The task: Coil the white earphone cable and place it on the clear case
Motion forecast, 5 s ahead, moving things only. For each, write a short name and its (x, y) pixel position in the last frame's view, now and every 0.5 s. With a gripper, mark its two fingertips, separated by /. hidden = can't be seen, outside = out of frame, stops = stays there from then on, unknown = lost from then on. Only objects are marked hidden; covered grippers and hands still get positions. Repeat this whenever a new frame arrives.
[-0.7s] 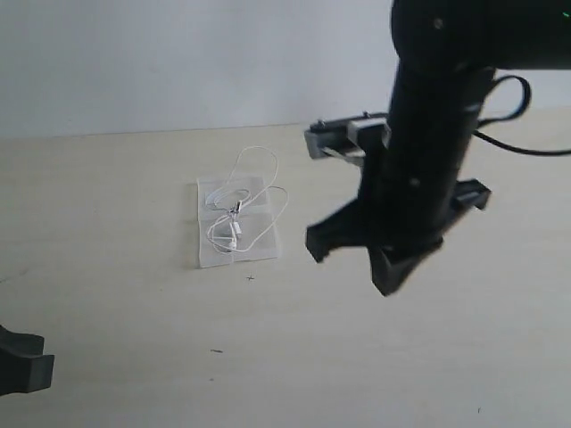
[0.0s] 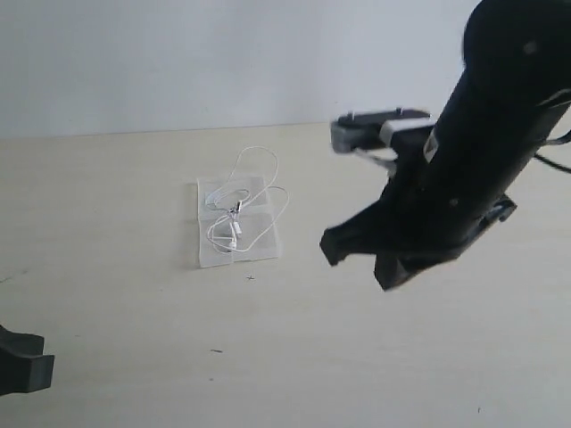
robot's left gripper: (36, 352)/(37, 352) (36, 352)/(37, 352) (36, 352)/(37, 352) (36, 352)/(37, 352) (36, 352)/(37, 352) (36, 352)/(37, 352) (28, 329)/(28, 329) outside outside outside outside
robot's right gripper: (385, 284)/(385, 284) outside outside outside outside stops

